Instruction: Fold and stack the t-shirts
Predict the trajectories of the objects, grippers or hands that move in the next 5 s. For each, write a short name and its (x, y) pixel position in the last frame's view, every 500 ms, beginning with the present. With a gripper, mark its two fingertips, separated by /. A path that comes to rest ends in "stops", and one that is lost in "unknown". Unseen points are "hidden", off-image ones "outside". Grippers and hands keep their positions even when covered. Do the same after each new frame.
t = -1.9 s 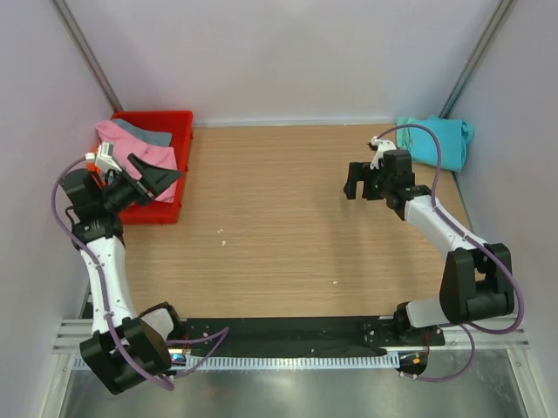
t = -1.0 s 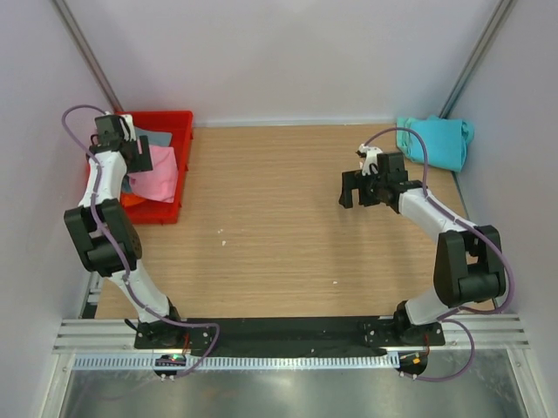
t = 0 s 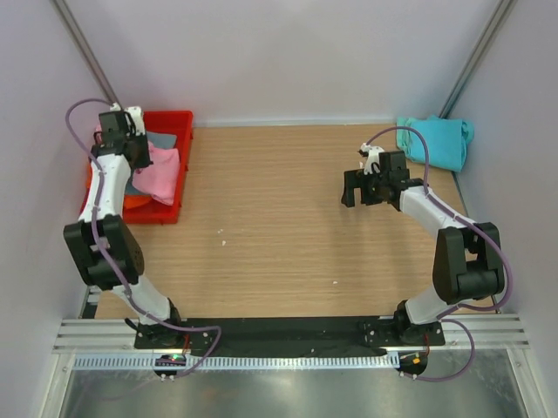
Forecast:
pink t-shirt: (148, 167) (146, 167) (146, 167) (146, 167) (146, 167) (192, 145) (251, 196) (268, 215) stops
robot's left gripper: (148, 161)/(148, 161) (156, 93)/(186, 98) (137, 166)/(167, 164) (133, 174)/(158, 171) (145, 177)/(150, 176) (172, 129)/(173, 129) (206, 128)/(233, 138) (234, 200)/(247, 206) (279, 248)/(285, 264) (289, 248)/(294, 262) (291, 248)/(292, 249)
robot's right gripper: (343, 201)/(368, 196) (344, 201)/(369, 196) (343, 202)/(368, 197) (343, 204)/(367, 198) (343, 205)/(367, 200) (354, 196)/(381, 192) (365, 190)/(392, 191) (352, 193)/(375, 192) (356, 195)/(380, 193) (360, 190)/(385, 188) (363, 189)/(388, 187)

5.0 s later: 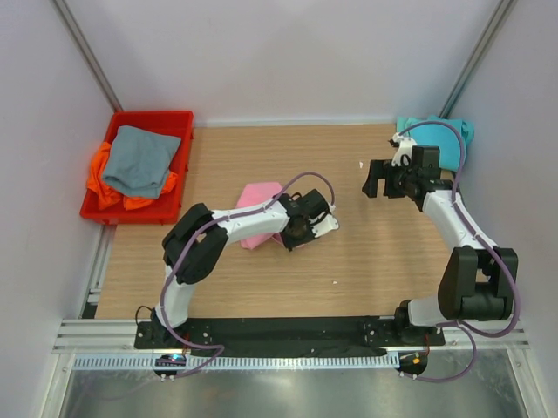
pink t-shirt: (268, 215) (314, 199) (325, 251) (314, 257) (313, 257) (313, 257) (313, 257) (328, 209) (315, 190) (307, 191) (304, 192)
robot's left gripper: (290, 245)/(290, 245) (283, 143)/(283, 143) (286, 174)/(286, 174) (224, 221)/(224, 222) (220, 225)/(220, 225) (219, 224)/(219, 225) (219, 222)/(219, 223) (223, 176)/(223, 176) (214, 164)/(231, 182) (226, 177)/(240, 194) (239, 153)/(256, 167)
robot's right gripper: (364, 189)/(390, 187) (362, 187)/(388, 184) (370, 179)/(397, 177) (358, 196)/(377, 197) (358, 220)/(374, 221) (356, 237)/(366, 239) (359, 234)/(359, 234) (382, 157)/(382, 157) (391, 171)/(391, 171) (382, 202)/(382, 202) (380, 205)/(380, 205)

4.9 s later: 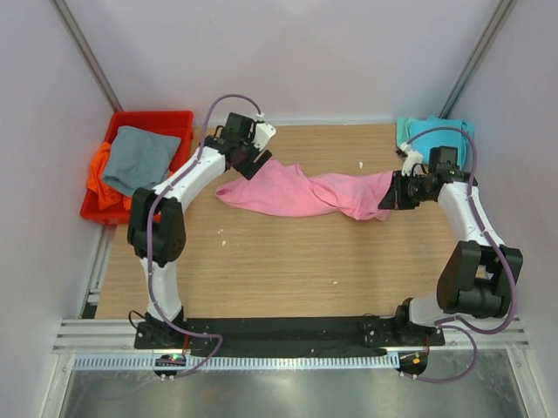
pink t-shirt: (304, 192) (304, 192) (304, 192) (304, 192) (315, 187) (306, 192) (291, 199) (291, 199) (291, 199) (293, 199) (291, 206)
robot's left gripper: (236, 156)/(253, 172) (236, 149)/(251, 158) (247, 165)/(258, 170) (253, 173)/(256, 174) (249, 156)/(250, 156) (231, 209)/(237, 213) (240, 182)/(247, 185) (237, 179)/(244, 181) (236, 183)/(242, 184) (241, 191)/(242, 191) (232, 245)/(237, 247)
robot's right gripper: (380, 206)/(380, 206) (380, 203)/(380, 203) (379, 204)/(379, 204) (379, 204)/(379, 204) (382, 181)/(382, 181) (379, 183)/(379, 183) (377, 187)/(377, 187) stops

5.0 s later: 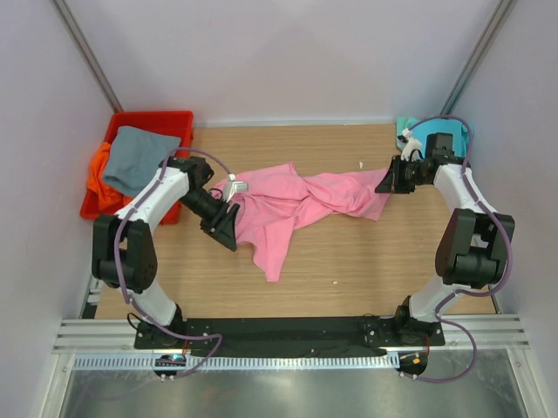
pink t-shirt: (291, 206) (291, 206) (291, 206) (291, 206) (291, 206) (291, 206) (291, 206) (291, 206) (286, 215) (280, 224) (279, 229)
robot's left gripper: (231, 246)/(236, 248) (257, 185)/(265, 193) (283, 187)/(293, 197) (296, 186)/(305, 196) (302, 192)/(311, 203) (302, 186)/(310, 197) (305, 188)/(311, 196) (308, 192)/(308, 192) (262, 151)/(262, 151) (206, 175)/(207, 175) (204, 213)/(217, 226)
robot's right gripper: (377, 190)/(377, 190) (377, 190)/(377, 190) (377, 194)/(377, 194) (376, 196)/(376, 196) (376, 196)/(376, 196) (376, 196)/(376, 196) (376, 196)/(376, 196) (376, 196)/(376, 196) (385, 167)/(385, 167) (387, 167)/(387, 167) (378, 197)/(378, 197)

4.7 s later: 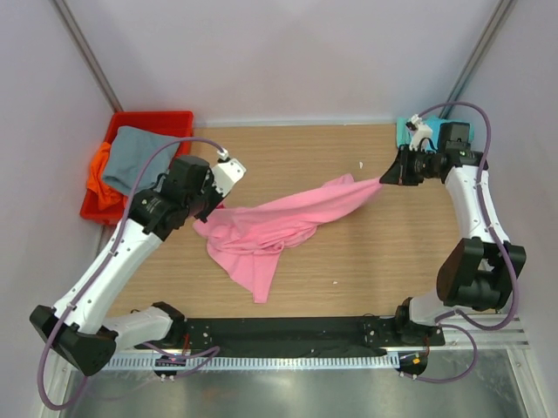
robot's left gripper: (211, 201)/(211, 201) (200, 210)/(216, 224) (226, 190)/(238, 199) (249, 207)/(255, 212) (247, 213)/(253, 217) (247, 217)/(248, 217) (236, 178)/(236, 179) (211, 165)/(211, 165) (210, 174)/(210, 174) (203, 171)/(203, 171) (204, 173)/(205, 173)
robot's right gripper: (381, 180)/(381, 180) (385, 203)/(385, 203) (388, 211)/(388, 211) (387, 212)/(387, 212) (387, 211)/(387, 211) (386, 212)/(386, 212) (387, 211)/(387, 211) (388, 203)/(388, 203) (387, 205)/(387, 205) (382, 205)/(392, 205) (375, 217)/(383, 218)

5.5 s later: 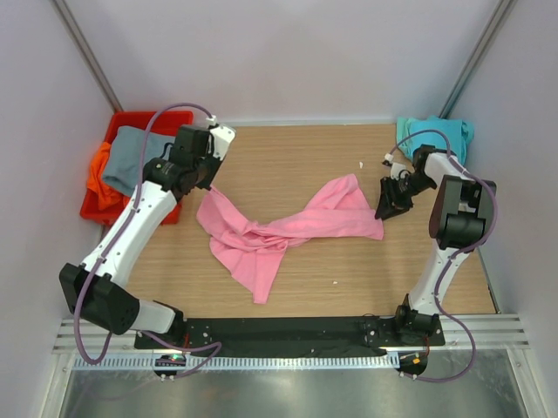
pink t-shirt: (282, 231) (282, 231) (282, 232) (279, 228) (282, 231) (282, 231) (282, 231) (282, 230) (288, 207) (286, 182) (283, 157)
robot's left gripper: (206, 174)/(206, 175) (206, 174)/(206, 175) (205, 175)/(205, 175) (196, 170)/(197, 170) (196, 170)/(196, 170) (196, 171)/(196, 171) (197, 172)/(197, 172) (195, 172)/(195, 172) (189, 135)/(190, 135) (176, 66)/(176, 66) (168, 60)/(168, 61)
robot's right gripper: (375, 217)/(381, 218) (375, 220)/(379, 221) (376, 232)/(376, 232) (386, 211)/(386, 211) (384, 223)/(391, 223) (376, 239)/(382, 240) (374, 248)/(377, 249) (379, 228)/(379, 228) (423, 162)/(423, 162) (438, 131)/(438, 131) (445, 109)/(445, 109)

